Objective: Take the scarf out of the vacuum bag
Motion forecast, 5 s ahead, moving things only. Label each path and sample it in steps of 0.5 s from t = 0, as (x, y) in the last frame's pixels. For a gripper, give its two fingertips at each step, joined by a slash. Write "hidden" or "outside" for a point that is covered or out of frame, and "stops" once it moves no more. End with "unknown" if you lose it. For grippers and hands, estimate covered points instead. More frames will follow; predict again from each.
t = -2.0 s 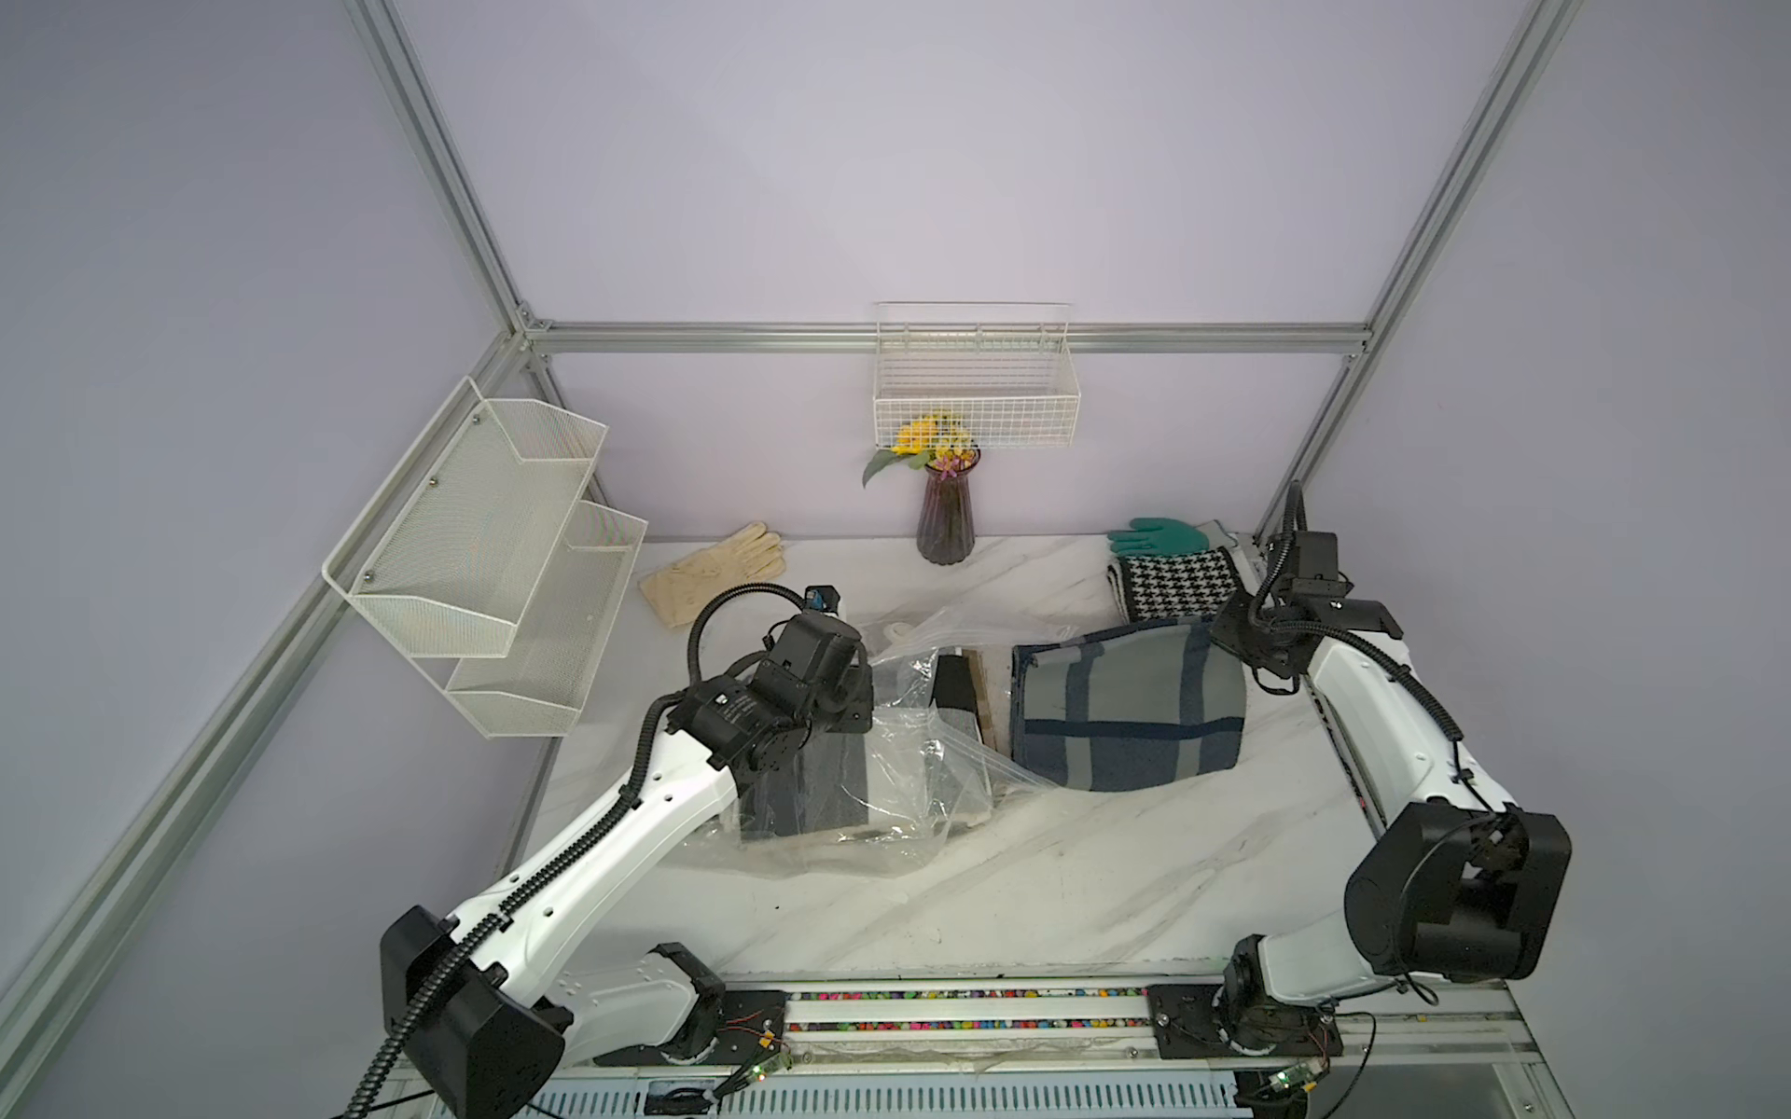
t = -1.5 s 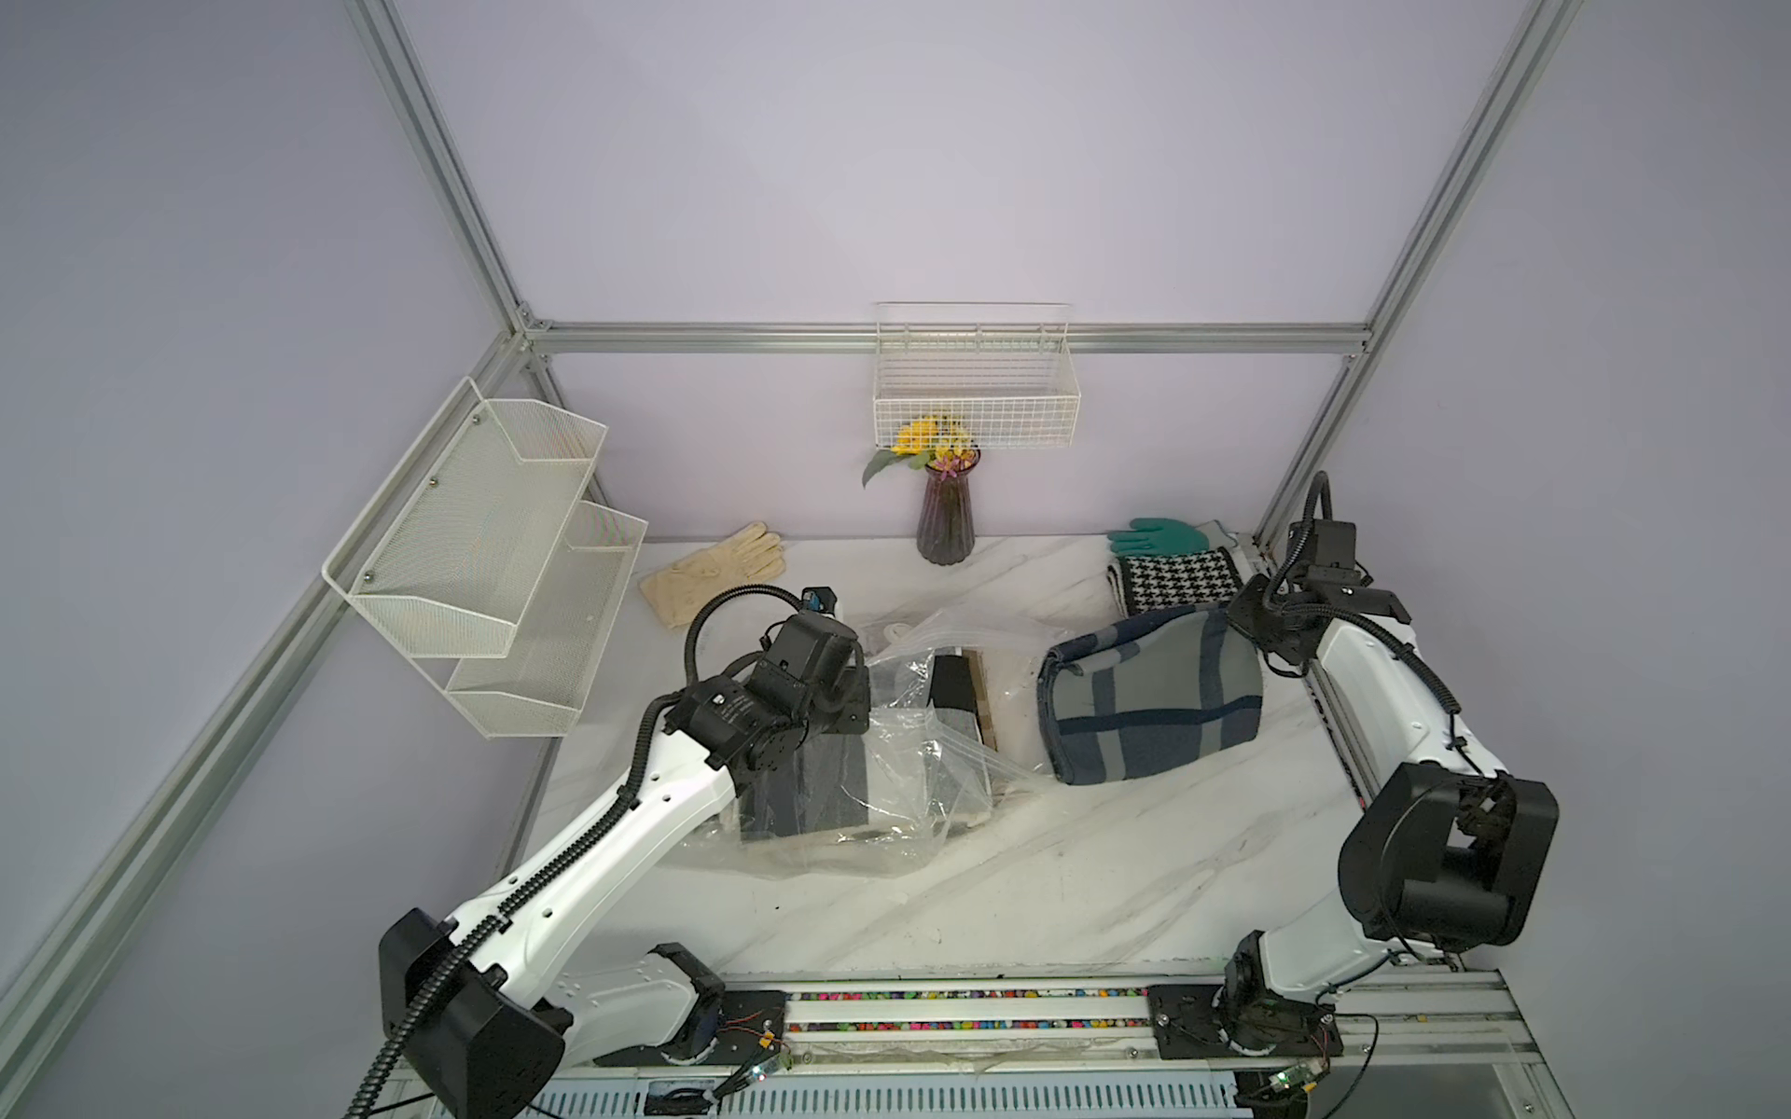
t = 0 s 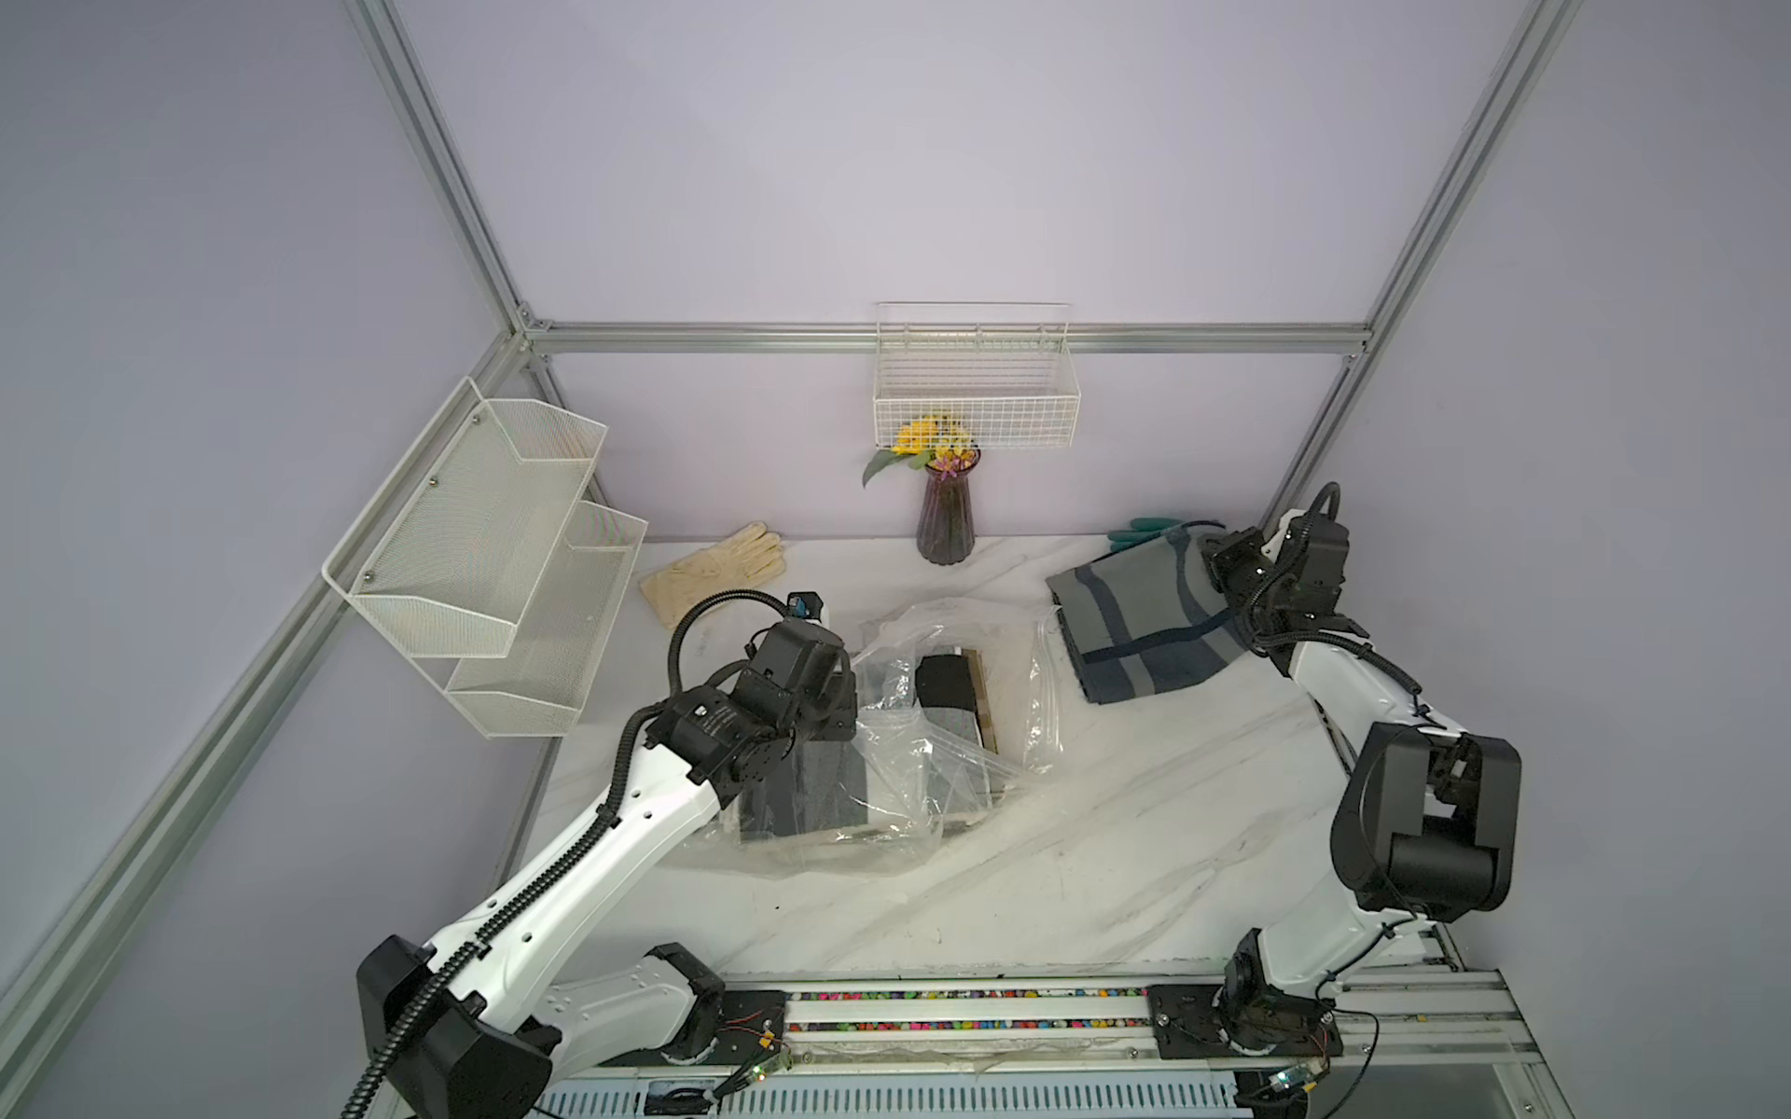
robot's left gripper: (832, 691)/(833, 691) (831, 691)/(832, 691) (832, 693)/(833, 693) (833, 694)/(834, 694) (843, 695)/(844, 695) (853, 691)/(854, 691) (848, 699)/(850, 699) (857, 695)/(858, 695) (862, 717)/(863, 717) (877, 736)/(878, 736) (880, 738)/(881, 738)
robot's right gripper: (1201, 537)/(1202, 541) (1228, 527)/(1229, 532) (1257, 532)/(1258, 536) (1255, 535)/(1256, 539) (1260, 532)/(1267, 562) (1259, 534)/(1276, 586) (1189, 518)/(1225, 568) (1143, 571)/(1182, 618) (1032, 661)/(1067, 689) (978, 704)/(1007, 720) (955, 714)/(980, 725)

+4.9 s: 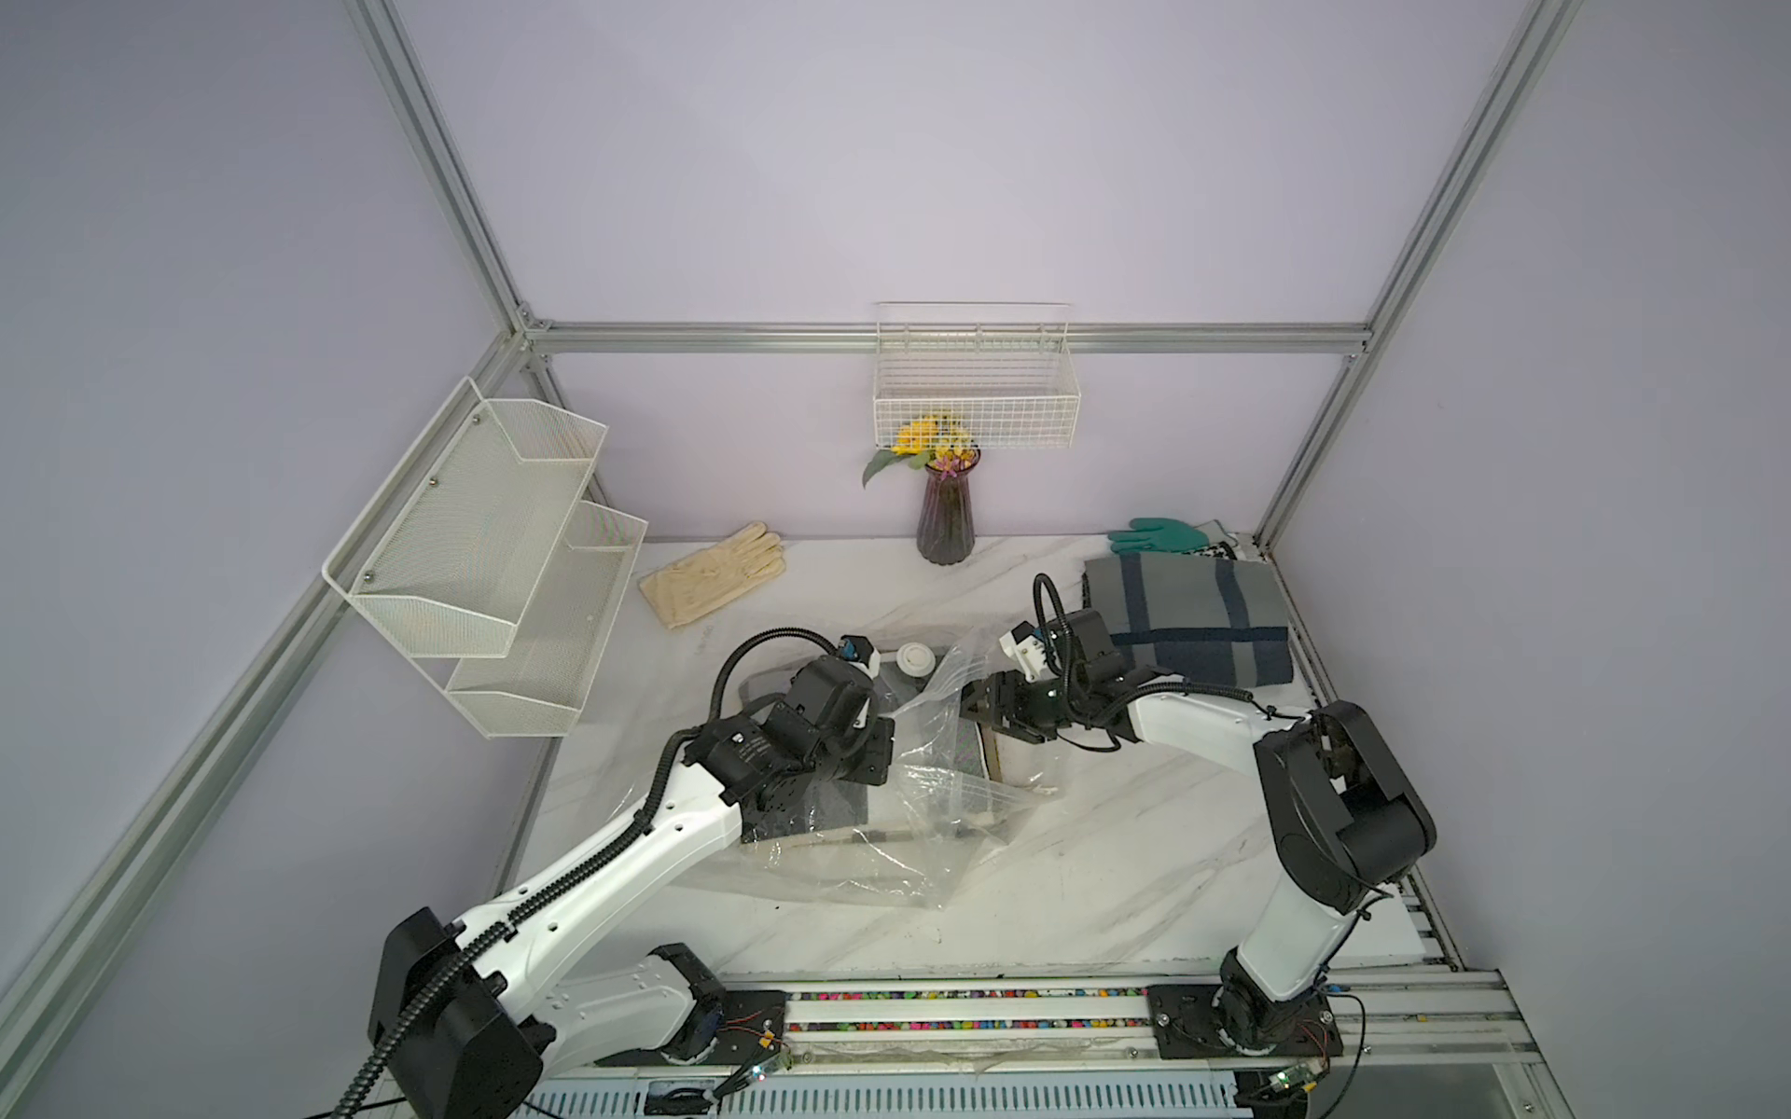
robot's right gripper: (958, 712)/(983, 724) (964, 708)/(993, 716) (959, 716)/(987, 723) (947, 726)/(967, 730) (937, 718)/(955, 720) (942, 720)/(970, 723) (950, 722)/(984, 724) (949, 727)/(981, 730) (938, 726)/(964, 729) (943, 733)/(959, 736) (933, 719)/(941, 720)

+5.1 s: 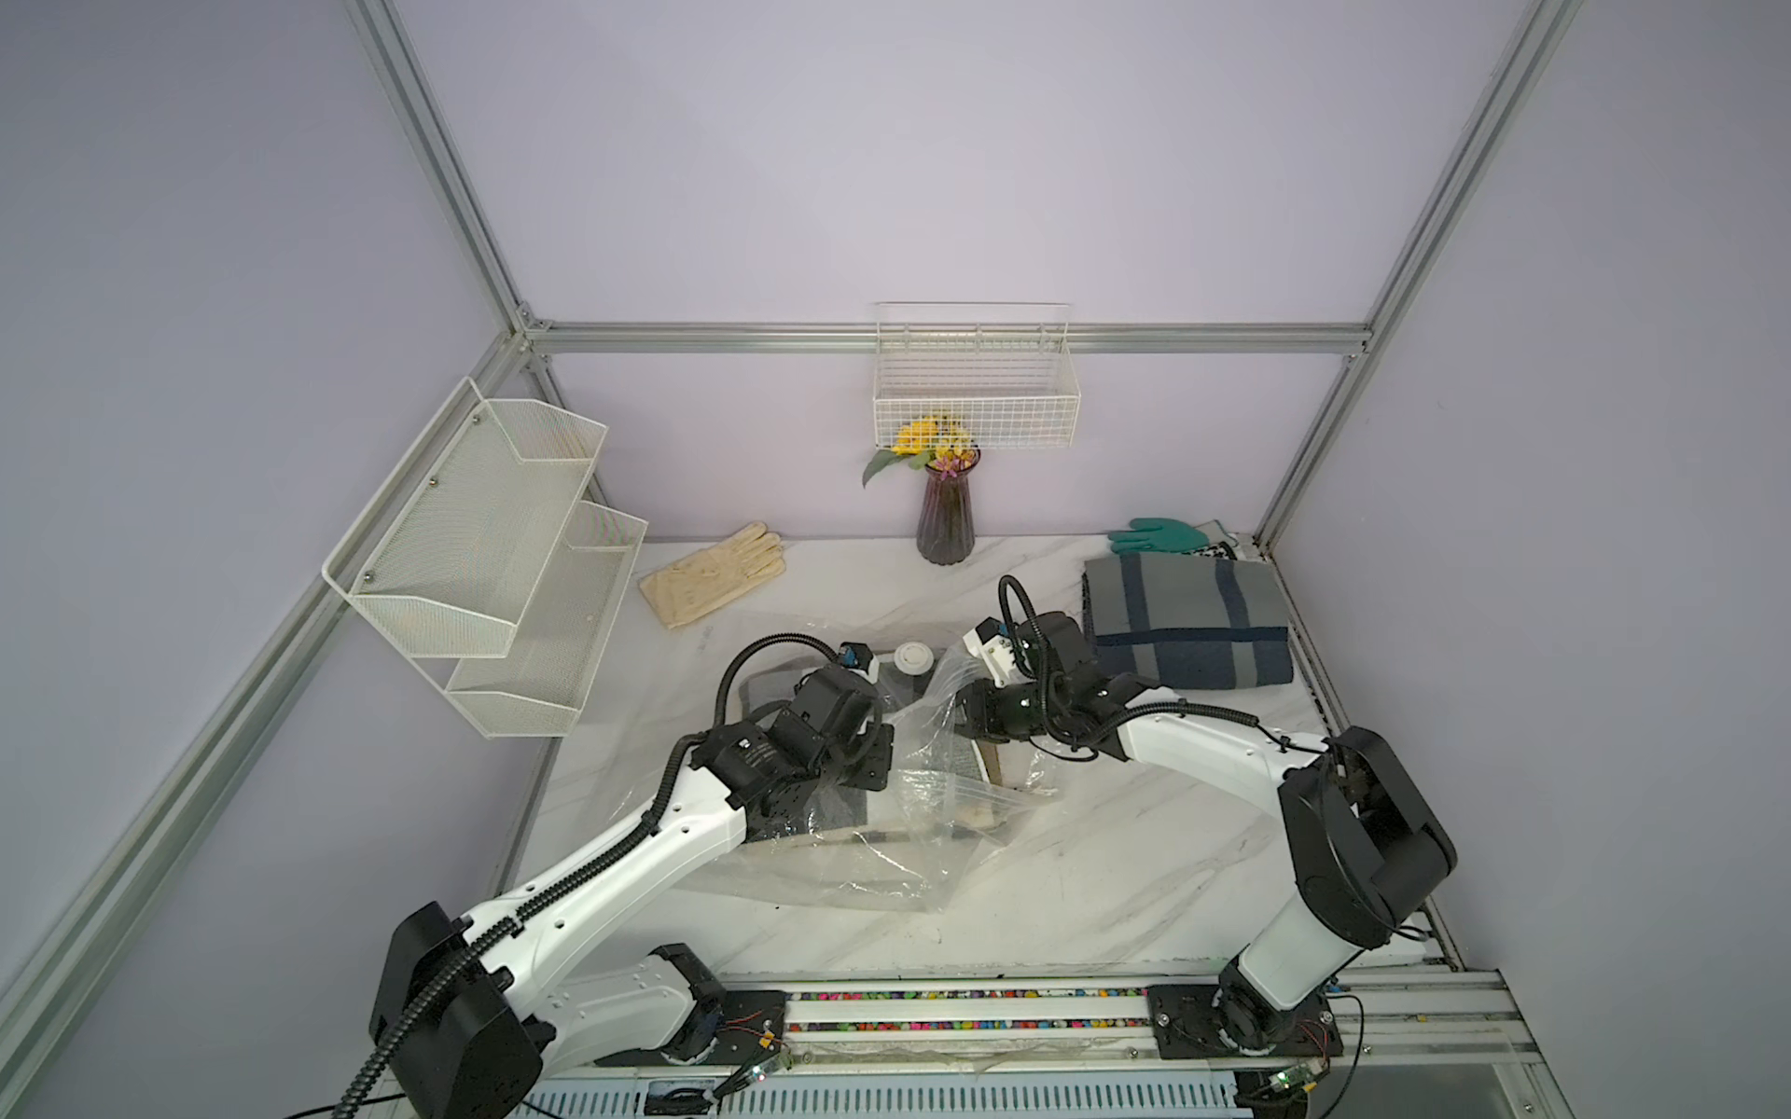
black and white checked scarf: (862, 744) (868, 744) (875, 744) (901, 743) (939, 740) (964, 729) (954, 709) (945, 689) (945, 676) (968, 660) (1024, 638)
brown plaid scarf: (873, 741) (876, 741) (878, 741) (881, 741) (885, 741) (884, 739) (867, 725) (851, 711) (854, 701) (862, 694) (870, 688)
clear plastic vacuum bag: (873, 767) (873, 765) (873, 764) (873, 763) (874, 758) (874, 743) (863, 723) (853, 703) (854, 695) stops
plain beige scarf: hidden hidden (873, 755) (874, 755) (876, 755) (873, 753) (858, 740) (843, 727) (846, 718) (854, 711) (862, 705)
robot's left gripper: (877, 743)/(878, 743) (877, 743)/(878, 743) (873, 738)/(874, 739) (861, 738)/(863, 738) (856, 728)/(857, 729) (851, 698)/(852, 698) (820, 675)/(821, 675) (790, 640)/(791, 640) (812, 637)/(813, 637) stops
robot's right gripper: (933, 722)/(943, 724) (936, 737)/(940, 738) (947, 716)/(950, 716) (958, 714)/(963, 714) (1009, 698)/(1015, 699) (1040, 697)/(1045, 698) (1037, 674)/(1042, 675) (1007, 647)/(1012, 648) (1005, 624)/(1010, 626) (1029, 618)/(1034, 619) (1095, 600)/(1100, 602)

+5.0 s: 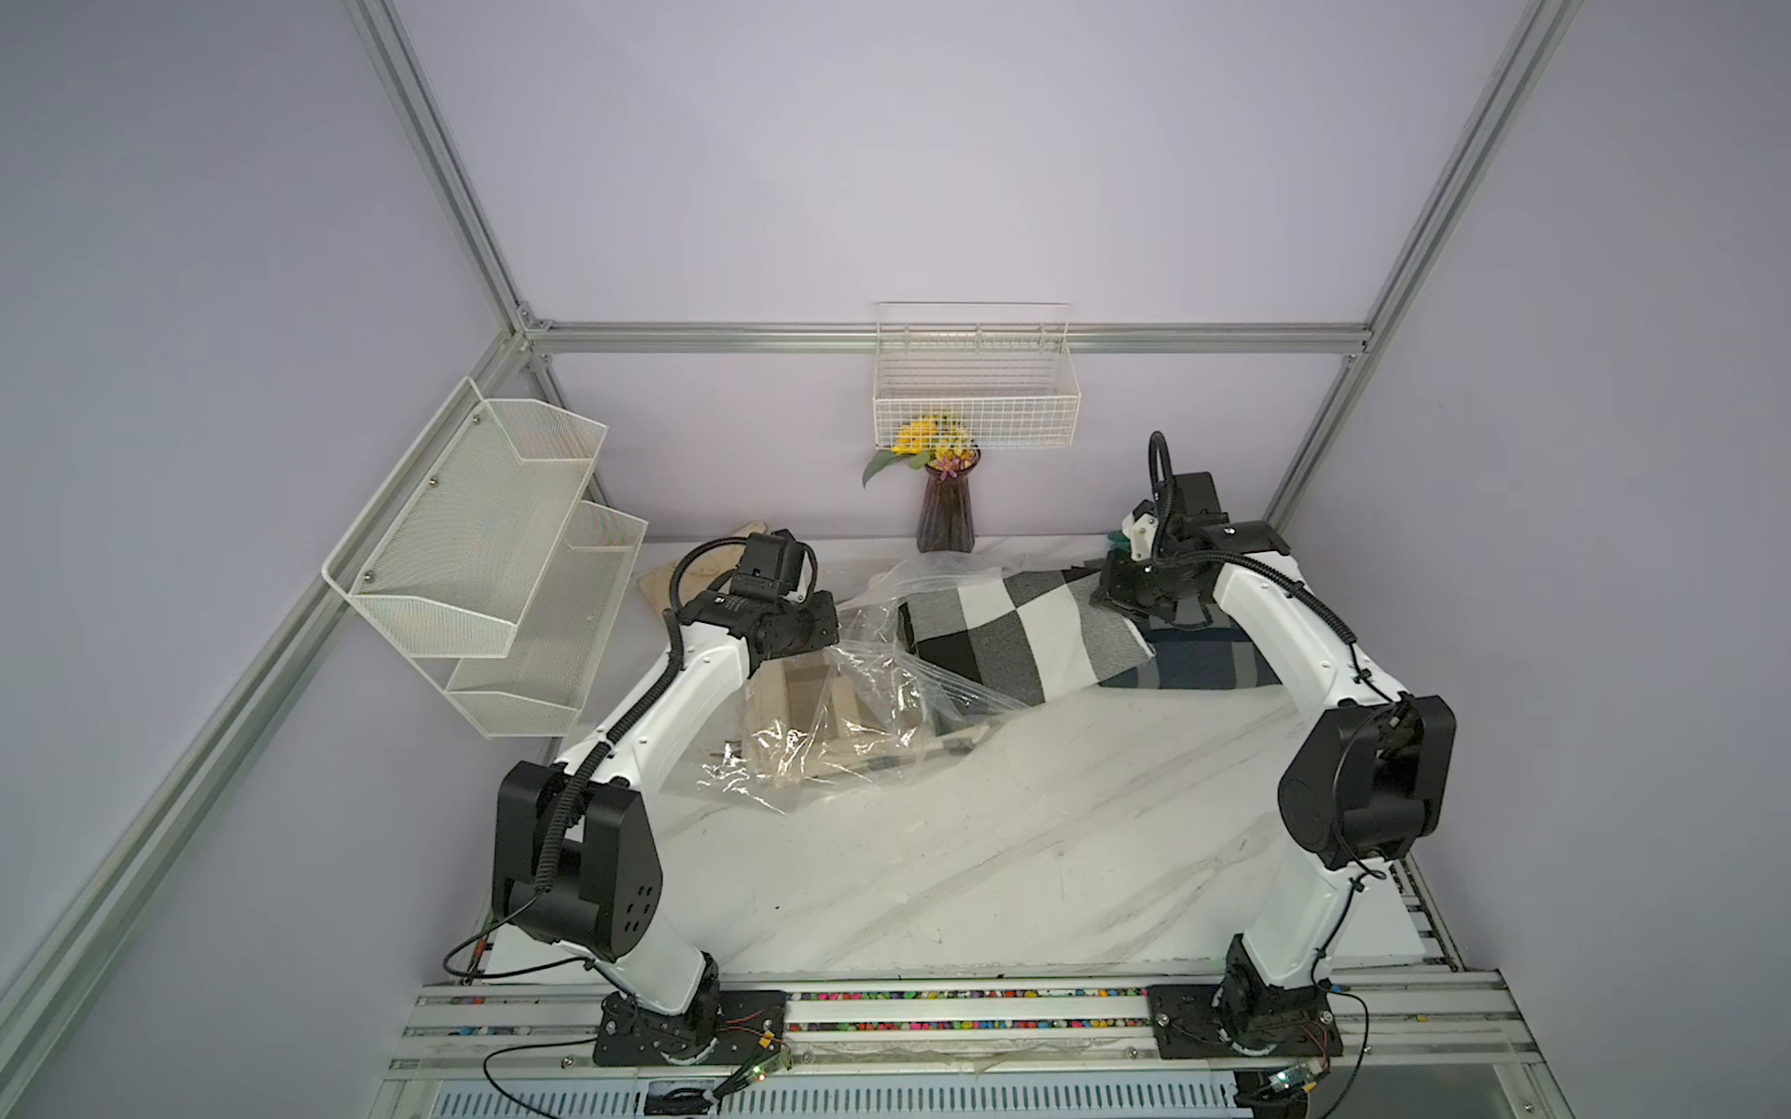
black and white checked scarf: (1024, 638) (1075, 636) (1113, 633) (1130, 631) (1130, 620) (1160, 607) (1180, 609) (1201, 607) (1204, 610) stops
robot's right gripper: (1095, 600)/(1100, 602) (1140, 593)/(1145, 595) (1187, 579)/(1192, 583) (1191, 559)/(1195, 563) (1186, 546)/(1188, 551) (1239, 552)/(1239, 557) (1255, 566)/(1253, 571) (1282, 558)/(1281, 563) (1295, 532)/(1289, 592) (1325, 550)/(1303, 603) (1367, 516)/(1333, 555)

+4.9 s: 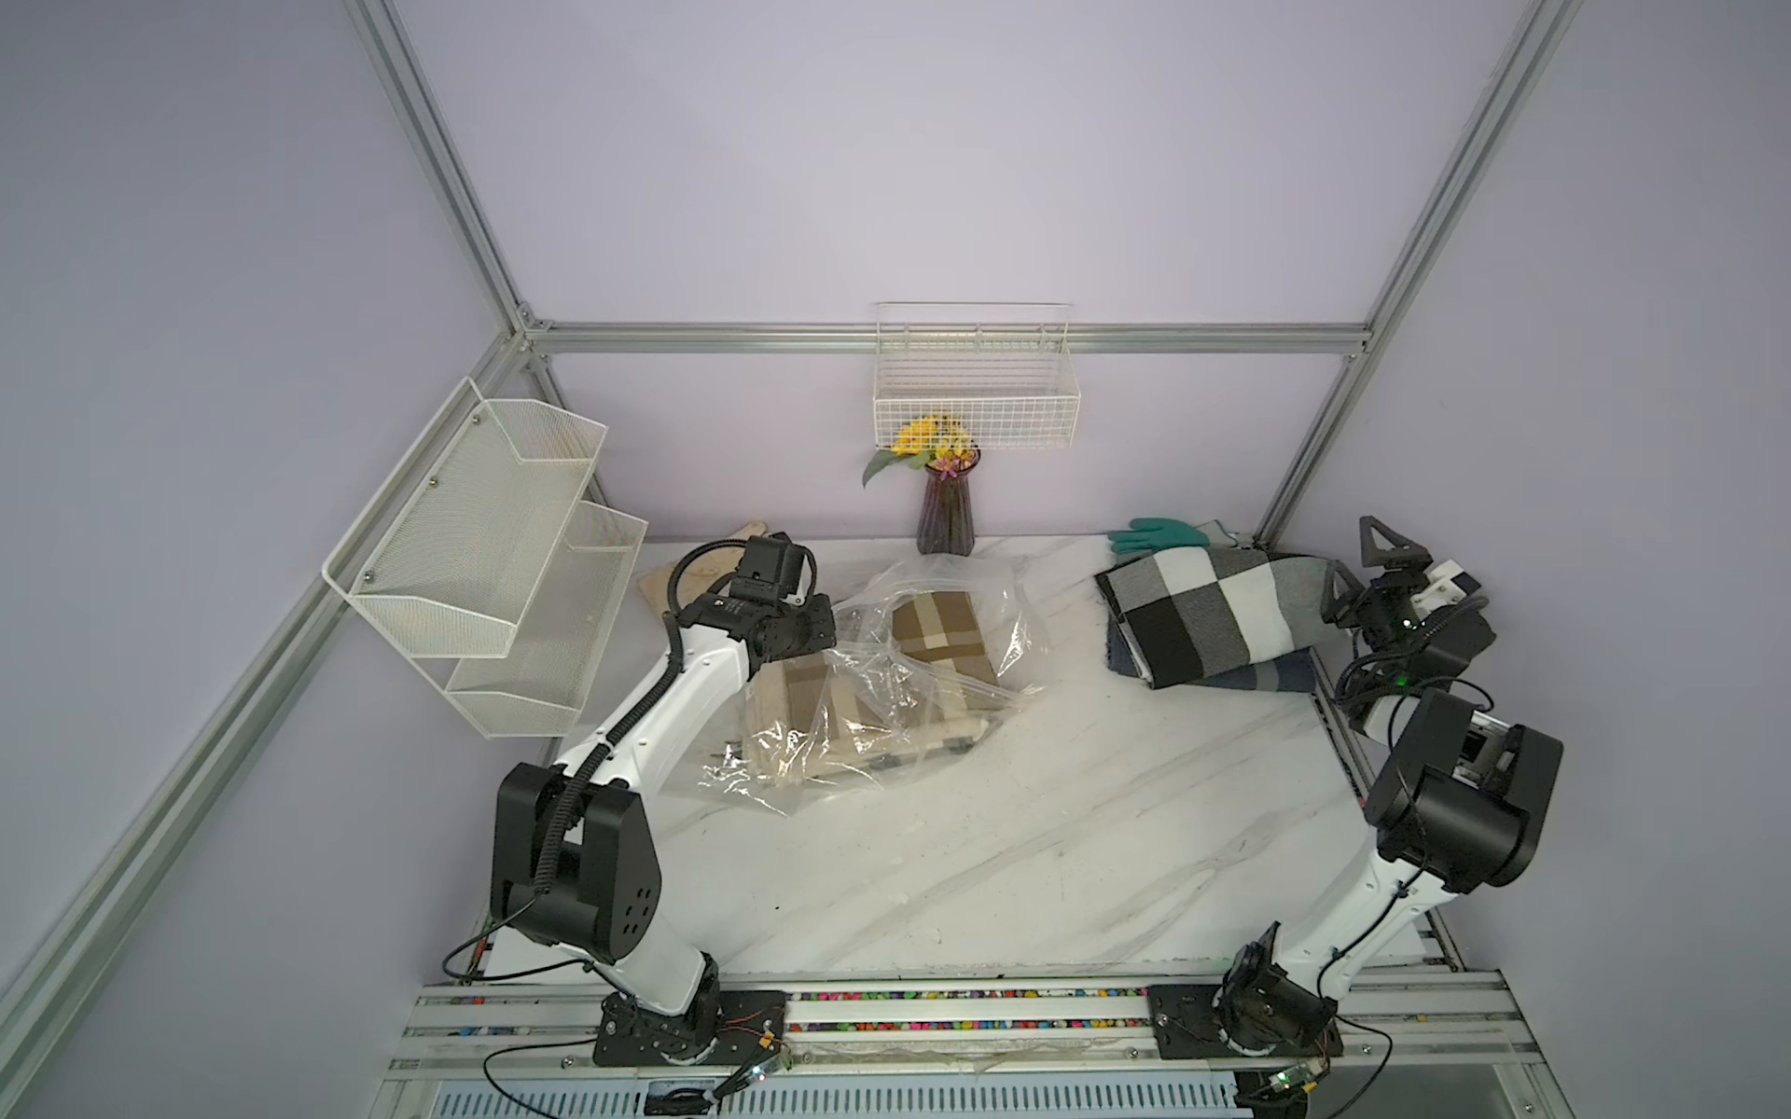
clear plastic vacuum bag: (868, 683) (868, 685) (870, 688) (865, 697) (854, 703) (836, 713) (823, 723) stops
robot's left gripper: (814, 628)/(815, 627) (822, 628)/(823, 628) (866, 620)/(867, 620) (884, 634)/(885, 634) (885, 651)/(886, 651) (858, 680)/(860, 680) (863, 687)/(864, 687) (908, 690)/(909, 690) (914, 716)/(915, 716) stops
robot's right gripper: (1367, 520)/(1333, 562) (1276, 515)/(1263, 562) (1153, 553)/(1163, 602) (1071, 592)/(1094, 633) (1044, 625)/(1068, 654) (980, 692)/(1011, 710) (976, 699)/(1008, 717) (961, 707)/(988, 724) (952, 704)/(976, 720) (952, 699)/(973, 713) (958, 708)/(985, 725)

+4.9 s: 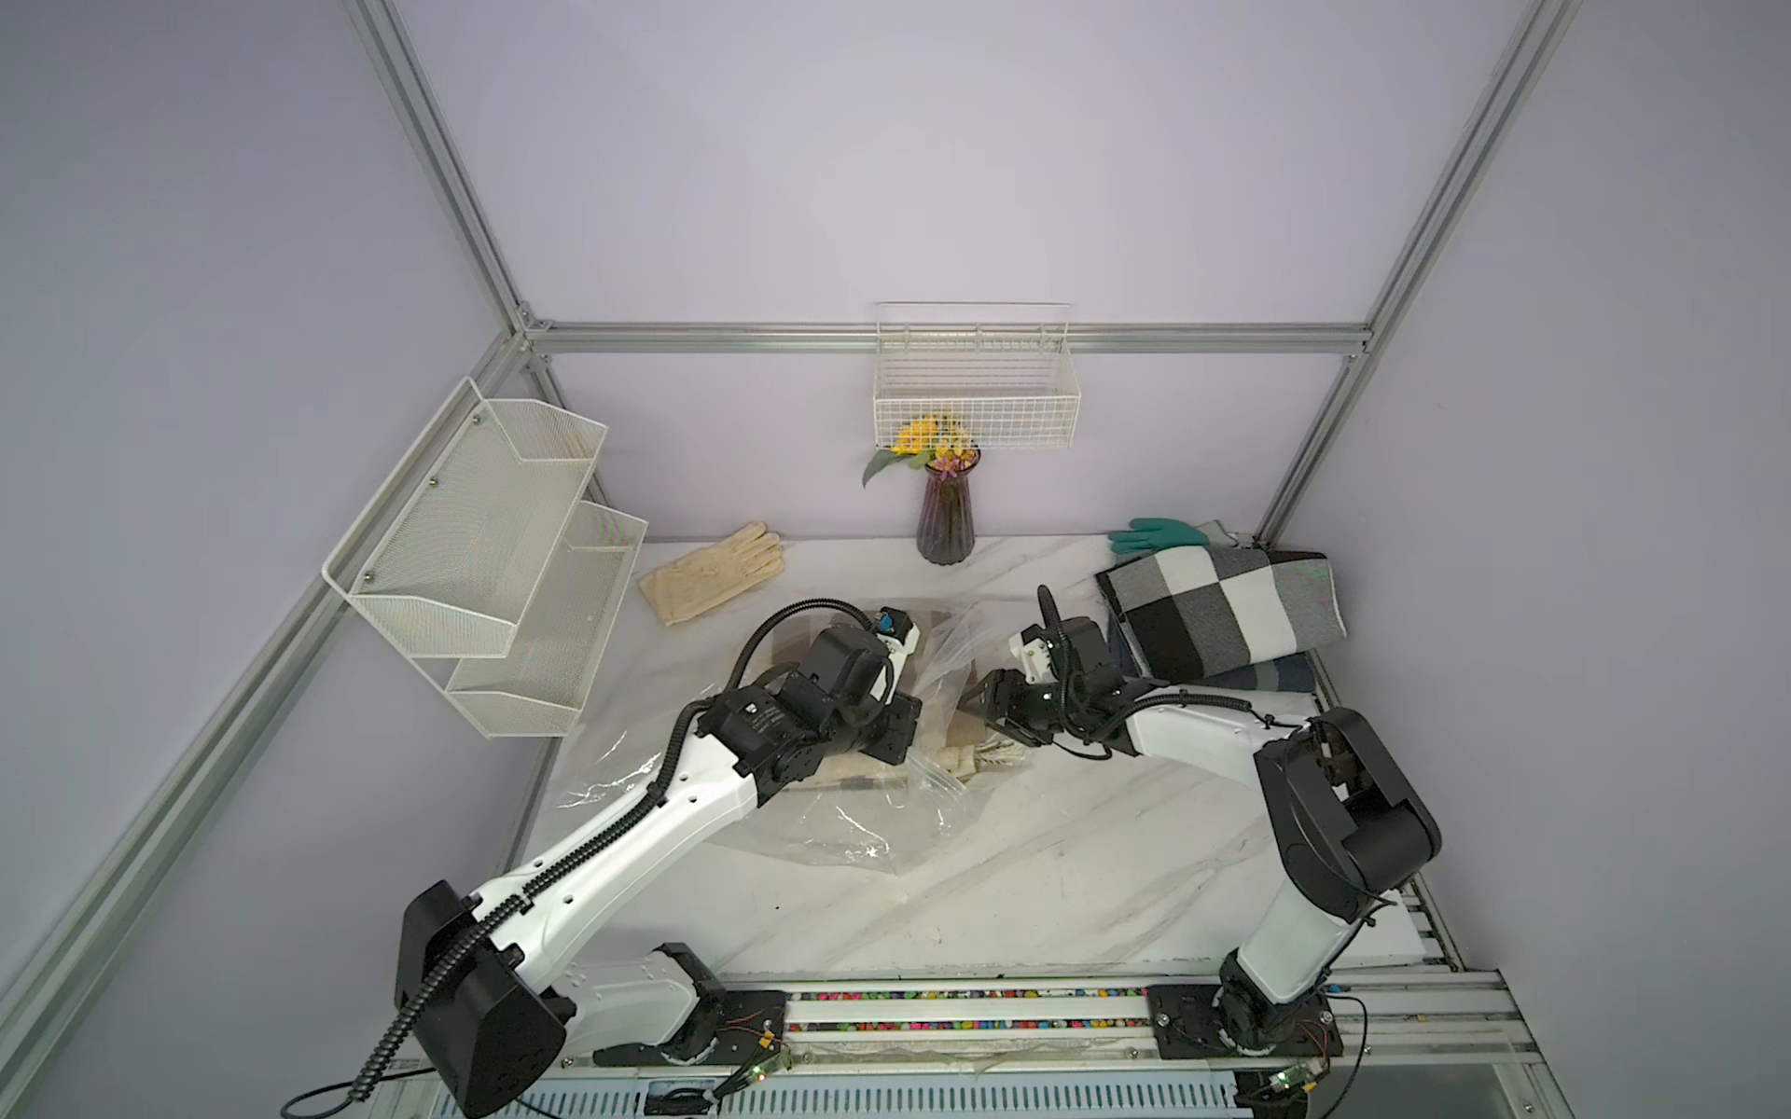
brown plaid scarf: (870, 697) (870, 697) (870, 697) (875, 697) (881, 697) (892, 697) (895, 688) (918, 694) (946, 683) (965, 670) (971, 652)
clear plastic vacuum bag: (823, 736) (823, 736) (823, 736) (824, 736) (825, 736) (831, 727) (837, 713) (842, 716) (851, 713) (866, 696) (879, 677)
robot's left gripper: (909, 713)/(911, 713) (909, 713)/(910, 713) (908, 712)/(909, 713) (907, 711)/(908, 712) (898, 708)/(899, 708) (891, 694)/(892, 694) (887, 661)/(889, 662) (885, 659)/(886, 659) (883, 660)/(884, 660) (888, 626)/(889, 626) (891, 609)/(892, 609)
robot's right gripper: (958, 705)/(985, 722) (950, 709)/(973, 726) (946, 693)/(963, 705) (956, 710)/(962, 714) (956, 689)/(960, 691) (961, 683)/(965, 685) (948, 649)/(952, 651) (997, 691)/(1001, 694) (1038, 655)/(1043, 658) (1070, 641)/(1075, 642) (1081, 609)/(1086, 612)

